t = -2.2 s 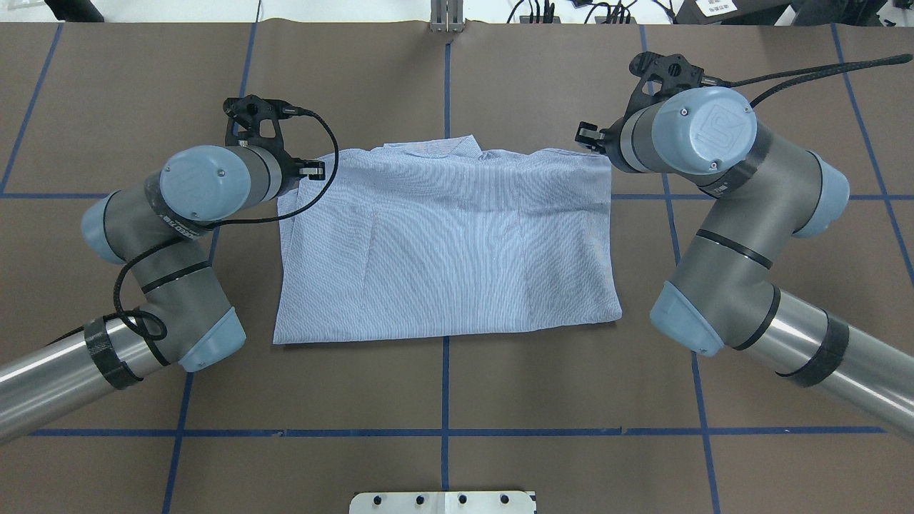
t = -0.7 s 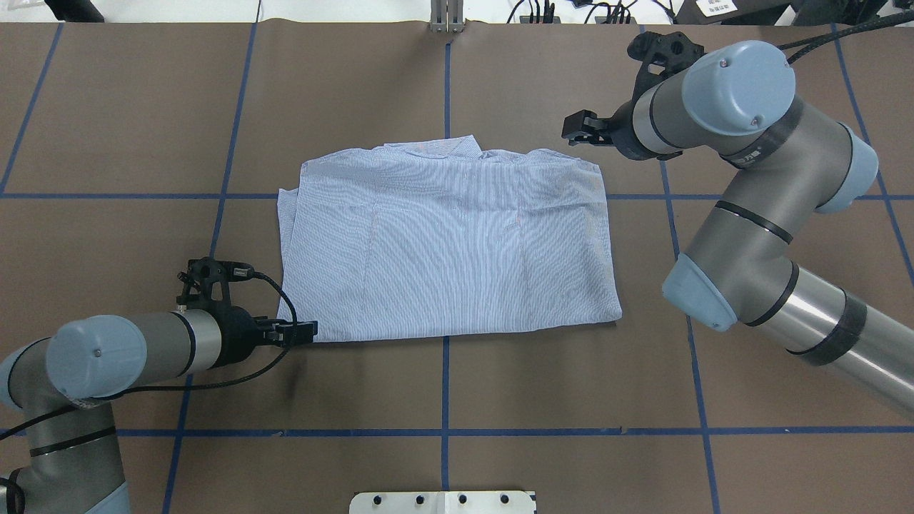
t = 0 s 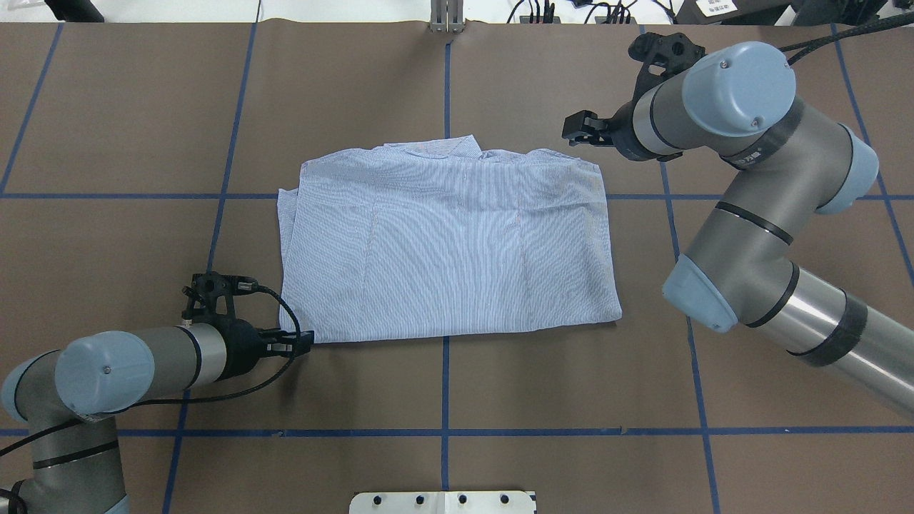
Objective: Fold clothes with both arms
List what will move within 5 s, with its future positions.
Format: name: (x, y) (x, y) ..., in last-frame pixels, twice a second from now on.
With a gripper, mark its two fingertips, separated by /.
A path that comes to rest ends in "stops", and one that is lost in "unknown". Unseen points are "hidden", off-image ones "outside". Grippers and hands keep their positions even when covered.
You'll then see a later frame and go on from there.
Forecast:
light blue striped shirt: (447, 243) (447, 243) (447, 242) (436, 238) (406, 223) (381, 198) (378, 188) stops
robot's left gripper: (284, 333)/(314, 336) (277, 336)/(300, 338) (287, 337)/(287, 337) (266, 303)/(266, 303) (235, 175)/(235, 175) (265, 72)/(266, 72) (273, 58)/(283, 61) (243, 68)/(289, 81) (241, 74)/(287, 87) stops
robot's right gripper: (573, 140)/(627, 153) (572, 140)/(627, 153) (571, 141)/(626, 154) (570, 145)/(624, 157) (567, 150)/(621, 162) (564, 153)/(618, 164) (542, 164)/(595, 177) (480, 188)/(530, 211) (459, 220)/(496, 248) (469, 240)/(500, 266) (467, 248)/(495, 271)

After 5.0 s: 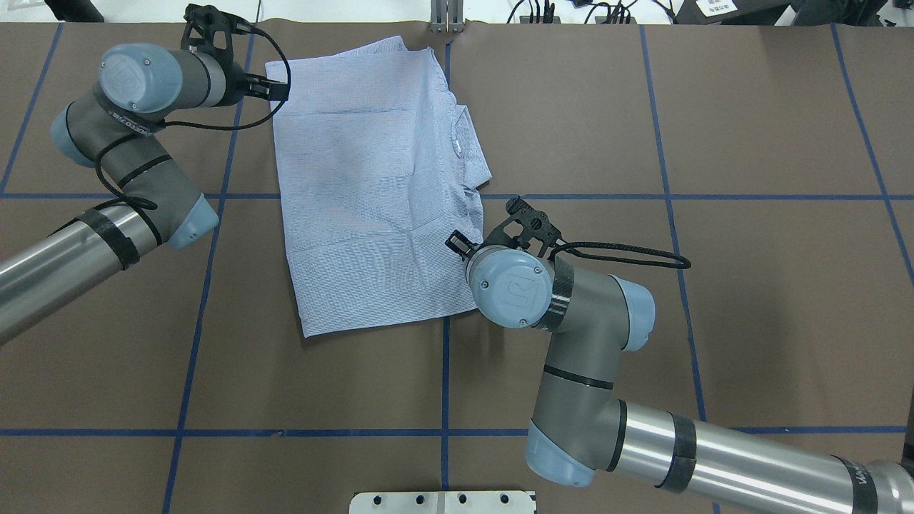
light blue striped shirt: (378, 188) (378, 188) (378, 188) (378, 188) (393, 202) (408, 225) stops
robot's left gripper: (240, 76)/(286, 89) (239, 76)/(285, 89) (239, 78)/(284, 91) (238, 78)/(284, 91) (256, 94)/(301, 105) (304, 200)/(346, 197) (287, 251)/(329, 247) (302, 310)/(344, 301) (320, 351)/(361, 338) (351, 361)/(375, 352) (349, 363)/(374, 355)
robot's right gripper: (466, 249)/(494, 271) (456, 263)/(484, 285) (457, 266)/(479, 284) (467, 271)/(468, 271) (480, 279)/(480, 279) (502, 326)/(503, 326) (509, 324)/(509, 324) (512, 314)/(513, 314) (502, 312)/(503, 312) stops

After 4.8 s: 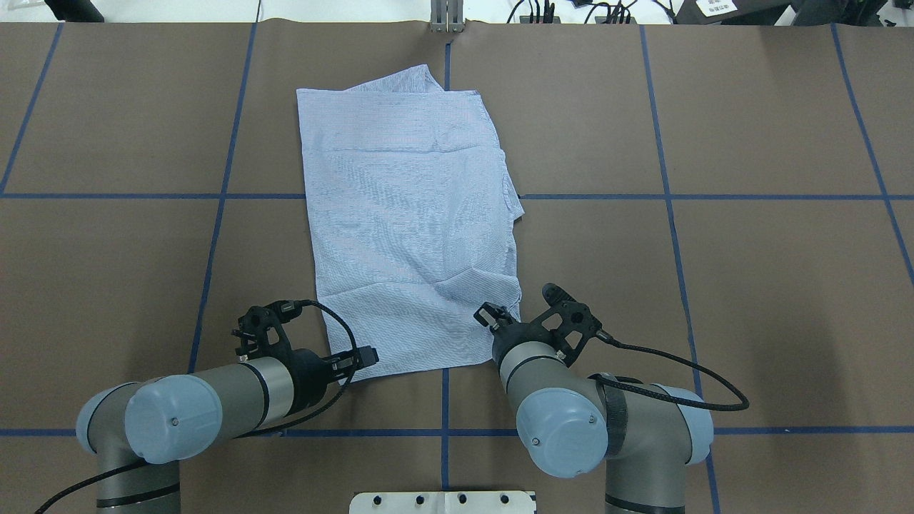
robot's left gripper: (353, 363)/(378, 354) (344, 372)/(372, 364) (343, 385)/(371, 377) (341, 383)/(370, 376) (338, 382)/(366, 375) (345, 379)/(361, 376) (355, 376)/(355, 376) stops
robot's right gripper: (500, 313)/(501, 313) (500, 313)/(501, 314) (500, 315)/(500, 315) (500, 315)/(500, 315) (500, 316)/(500, 316) (499, 317)/(500, 318) (500, 322)/(501, 322) (497, 330)/(508, 338) (492, 324)/(534, 352) (491, 325)/(533, 353) (484, 321)/(525, 349)

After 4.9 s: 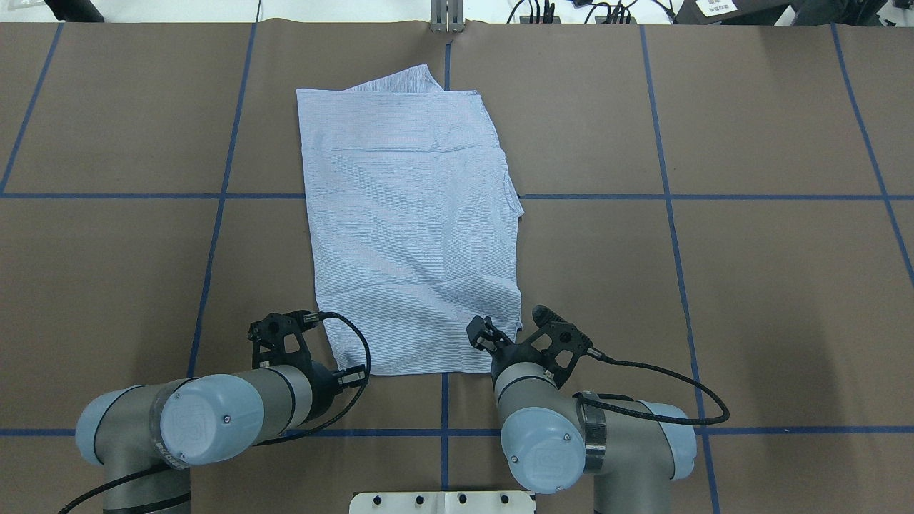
light blue striped shirt: (410, 227) (410, 227) (410, 227) (411, 229) (414, 236) (416, 242) (411, 232) (406, 222) (401, 212) (400, 199) (401, 196)
robot's left gripper: (353, 376)/(354, 375) (353, 376)/(354, 376) (354, 376)/(355, 376) (356, 375)/(356, 375) (365, 373)/(366, 373) (372, 381)/(373, 380) (349, 364)/(350, 364) (337, 219)/(338, 218) (320, 120)/(320, 120) (323, 112)/(324, 112) (313, 110)/(330, 112)
robot's right gripper: (486, 323)/(528, 351) (492, 319)/(515, 335) (495, 320)/(516, 334) (503, 323)/(504, 324) (504, 315)/(504, 315) (514, 355)/(515, 356) (524, 336)/(524, 337) (490, 243)/(491, 243) (470, 154)/(471, 154) (442, 104)/(442, 104) (439, 85)/(465, 99)

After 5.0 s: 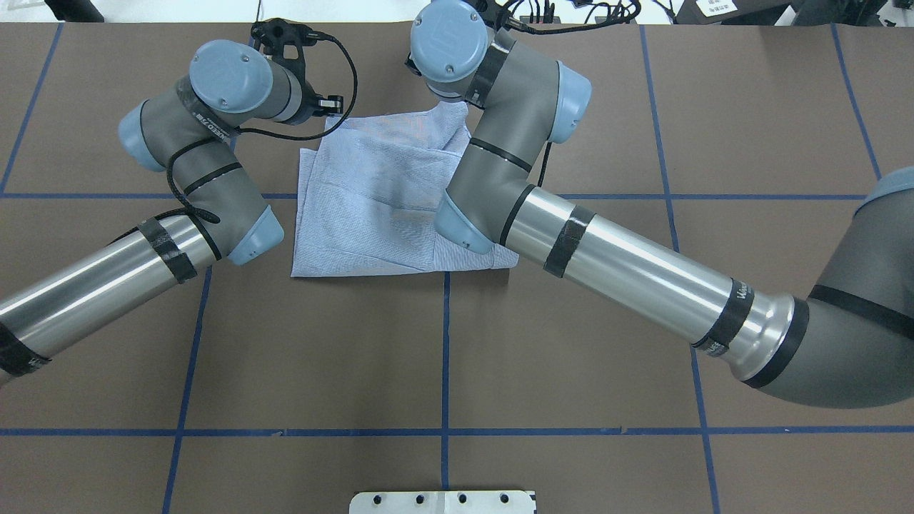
robot's left gripper: (310, 109)/(332, 111) (269, 109)/(317, 115) (107, 95)/(162, 119) outside outside outside outside outside outside outside outside
robot's right gripper: (438, 83)/(468, 98) (459, 95)/(507, 117) (591, 106)/(650, 116) (835, 121)/(899, 116) outside outside outside outside outside outside outside

